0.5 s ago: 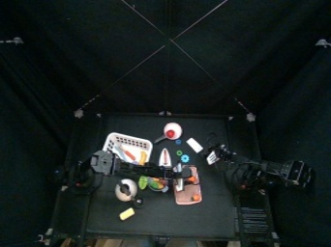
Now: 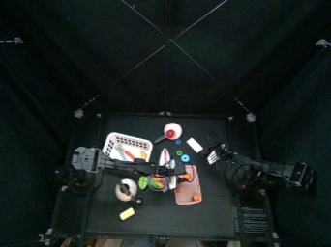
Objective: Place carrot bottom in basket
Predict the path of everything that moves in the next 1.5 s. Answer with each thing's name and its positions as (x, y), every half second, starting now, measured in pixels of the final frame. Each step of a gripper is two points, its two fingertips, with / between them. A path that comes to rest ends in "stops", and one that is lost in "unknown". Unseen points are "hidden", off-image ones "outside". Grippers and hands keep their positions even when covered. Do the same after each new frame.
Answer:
orange carrot bottom: (185, 177) (161, 172) (137, 155) (132, 149)
left gripper: (188, 180)/(187, 173) (164, 176)/(164, 169) (140, 158)/(138, 152) (136, 153)/(132, 146)

